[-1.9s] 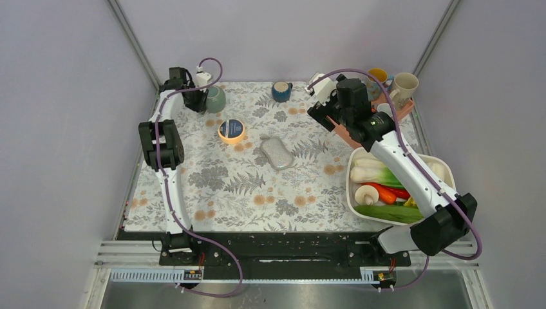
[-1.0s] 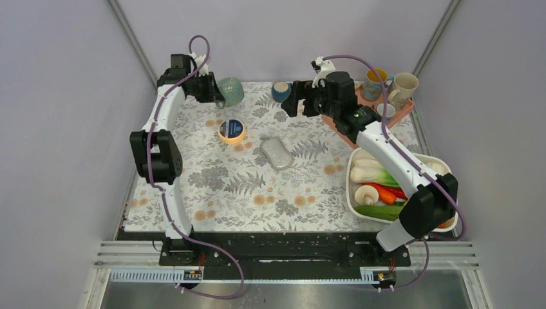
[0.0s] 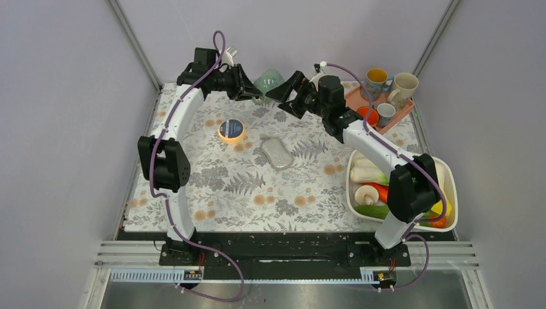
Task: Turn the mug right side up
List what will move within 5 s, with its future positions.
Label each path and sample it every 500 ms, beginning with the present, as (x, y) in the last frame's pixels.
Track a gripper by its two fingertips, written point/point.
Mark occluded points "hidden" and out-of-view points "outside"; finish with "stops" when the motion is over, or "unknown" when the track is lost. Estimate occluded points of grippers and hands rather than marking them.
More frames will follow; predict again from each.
green mug: (270, 86) (281, 85) (314, 87) (335, 95) (354, 104) (360, 102) (362, 101) (363, 101) (363, 101) hidden hidden
robot's left gripper: (259, 95)/(262, 93) (272, 96)/(275, 94) (259, 93)/(273, 89) (238, 95)/(257, 98) (236, 98)/(255, 101) (235, 99)/(254, 103) (226, 113)/(244, 123) (239, 114)/(256, 122) (267, 84)/(282, 97) (281, 80)/(289, 99) (281, 91)/(283, 107)
robot's right gripper: (268, 93)/(280, 104) (272, 79)/(278, 88) (296, 82)/(298, 83) (332, 88)/(334, 88) (343, 103)/(346, 103) (344, 94)/(355, 97) (344, 76)/(364, 79) (319, 81)/(338, 84) (312, 94)/(327, 104) (308, 95)/(322, 106) (312, 99)/(327, 109)

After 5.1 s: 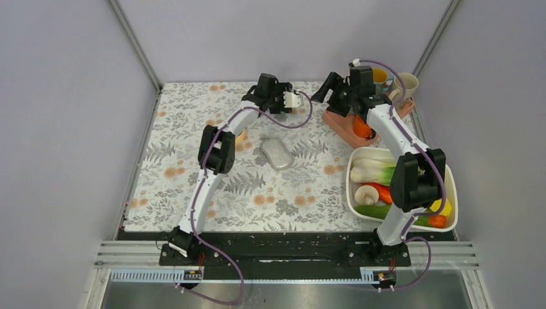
dark blue mug: hidden hidden hidden (274, 117) (267, 131) (265, 138) (264, 139) (263, 139) (258, 136) (259, 122) (272, 122)
silver sponge: (276, 153) (276, 153) (276, 153) (276, 153) (277, 158) (278, 163) stops
robot's left gripper: (281, 91)/(283, 107) (277, 107)/(277, 123) (275, 110)/(282, 125) (268, 105)/(285, 113) (267, 116)/(280, 127) (269, 127)/(276, 142) (278, 122)/(283, 134) (276, 131)/(278, 140) (274, 138)/(274, 140) (271, 110)/(272, 111) (284, 108)/(286, 109)
robot's right gripper: (312, 98)/(327, 108) (315, 96)/(331, 105) (318, 97)/(336, 105) (322, 102)/(341, 110) (325, 103)/(345, 110) (327, 107)/(348, 113) (328, 108)/(349, 114) (329, 108)/(349, 115) (331, 107)/(352, 114) (324, 117)/(344, 123) (303, 131)/(320, 133)

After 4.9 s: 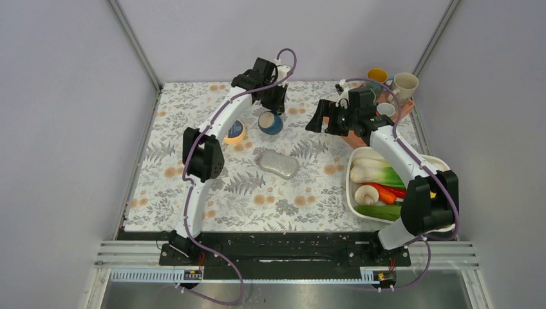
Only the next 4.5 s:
dark blue mug: (270, 123) (282, 118) (290, 111) (304, 108) (327, 105) (335, 106) (340, 112) stops
robot's left gripper: (281, 110)/(283, 111) (294, 102)/(296, 103) (303, 97)/(305, 97) (285, 82)/(302, 88) (242, 77)/(264, 88) (235, 85)/(257, 97) (235, 86)/(256, 97) (234, 88)/(255, 99) (221, 104)/(244, 113) (177, 162)/(202, 167)
robot's right gripper: (307, 128)/(325, 130) (289, 125)/(301, 128) (286, 114)/(288, 116) (292, 113)/(293, 113) (313, 108)/(315, 107) (326, 108)/(328, 108) (331, 116)/(333, 116) (325, 113)/(342, 113) (349, 98)/(374, 98) (356, 146)/(380, 148)

